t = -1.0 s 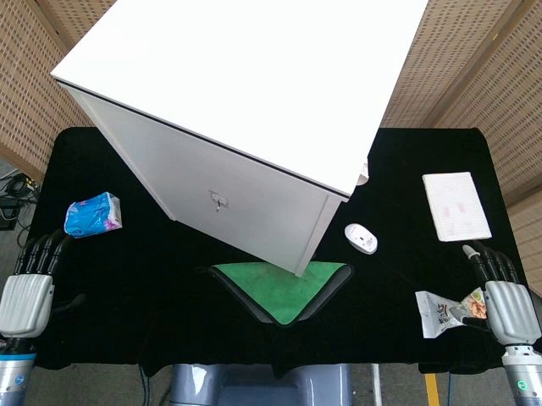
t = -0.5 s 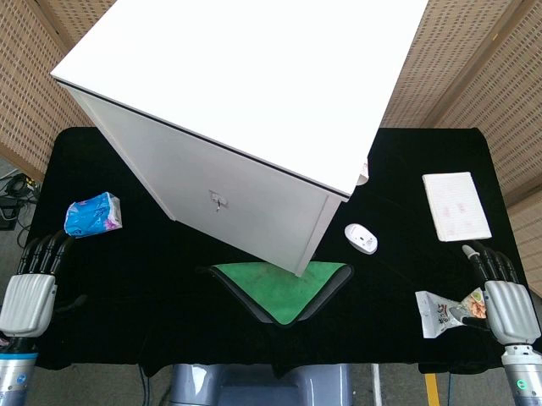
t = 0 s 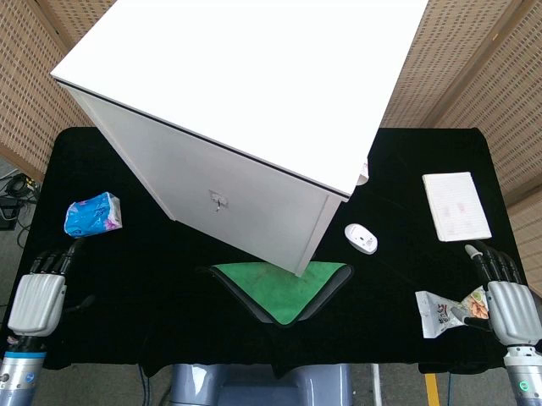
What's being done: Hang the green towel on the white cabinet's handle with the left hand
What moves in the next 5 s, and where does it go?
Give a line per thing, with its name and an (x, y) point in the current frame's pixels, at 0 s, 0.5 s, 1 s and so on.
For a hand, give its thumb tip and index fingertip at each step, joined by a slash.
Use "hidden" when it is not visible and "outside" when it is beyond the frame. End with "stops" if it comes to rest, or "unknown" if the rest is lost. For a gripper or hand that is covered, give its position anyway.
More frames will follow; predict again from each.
green towel: (282, 288) (282, 288) (282, 288) (282, 288) (282, 288) (282, 288) (283, 287) (274, 284) (250, 279) (240, 272) (244, 269)
left hand: (93, 297)/(83, 240) (156, 291)/(160, 261) (194, 279)/(201, 257) (211, 276)/(218, 260) (219, 275)/(225, 263) (221, 273)/(226, 265) (221, 269)/(226, 263) (215, 263)/(220, 256) (207, 257)/(213, 248) (220, 252)/(227, 243) (238, 245)/(246, 237)
right hand: (452, 309)/(467, 246) (454, 308)/(470, 245) (457, 306)/(475, 244) (460, 305)/(479, 242) (461, 305)/(481, 242) (461, 304)/(483, 241) stops

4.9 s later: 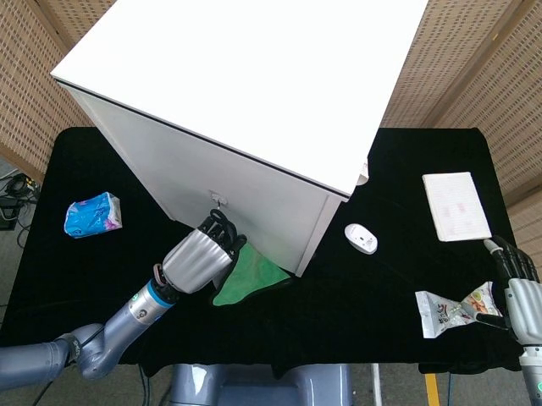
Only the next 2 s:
left hand: (238, 246)/(246, 238) (238, 242)/(246, 234) (234, 243)/(241, 233) (220, 254)/(235, 233) (180, 266)/(195, 232)

